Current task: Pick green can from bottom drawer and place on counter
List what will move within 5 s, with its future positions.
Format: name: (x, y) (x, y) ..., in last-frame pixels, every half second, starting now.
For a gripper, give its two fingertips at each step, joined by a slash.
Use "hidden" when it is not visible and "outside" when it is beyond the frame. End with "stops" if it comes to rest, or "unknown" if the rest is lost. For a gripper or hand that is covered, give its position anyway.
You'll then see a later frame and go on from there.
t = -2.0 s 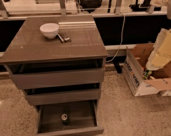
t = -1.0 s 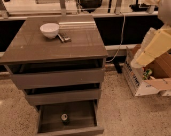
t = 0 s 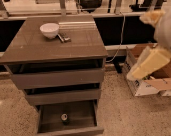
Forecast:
robot gripper: (129, 78)/(141, 18) (125, 88)/(137, 37) (122, 98)/(134, 56) (112, 100)/(124, 62) (94, 103)/(107, 72) (90, 106)/(100, 74) (85, 108)/(94, 76) (82, 110)/(88, 79) (82, 111)/(88, 82) (77, 113)/(81, 86) (69, 114)/(71, 95)

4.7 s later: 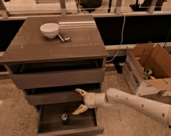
green can: (65, 120) (65, 120) (65, 120) (65, 120) (65, 120) (65, 120) (65, 120) (63, 120) (62, 118) (66, 113) (71, 107)
robot gripper: (73, 114)/(76, 90) (67, 115)/(68, 98) (64, 119)/(67, 102) (63, 122)/(65, 107) (62, 125)/(64, 110) (62, 127)/(64, 112) (62, 125)/(64, 113) (62, 122)/(64, 113) (60, 120)/(62, 112) (66, 115)/(66, 106) (72, 110)/(70, 100)

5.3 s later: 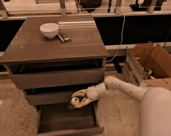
green can: (73, 103) (82, 97) (94, 91) (93, 88) (90, 79) (87, 70) (87, 60) (88, 52) (90, 47) (91, 43) (91, 41)
robot gripper: (76, 107)/(72, 96) (85, 101)/(80, 90) (96, 95)/(90, 83) (96, 91)/(90, 80) (92, 81)/(85, 70) (89, 71)/(82, 60) (88, 60)/(82, 50) (89, 52)/(84, 41) (90, 46)/(86, 36) (90, 42)/(88, 32) (90, 39)/(89, 30)

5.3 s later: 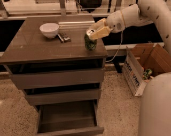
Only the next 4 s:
green can: (91, 40) (90, 33) (90, 33) (89, 36) (88, 39) (89, 42) stops
robot gripper: (90, 38)/(89, 28) (90, 29)/(89, 21) (89, 26)/(88, 22) (87, 29)/(86, 25) (85, 32)/(84, 28) (86, 37)/(86, 32) (86, 42)/(91, 31) (88, 46)/(98, 31) (96, 53)/(105, 34)

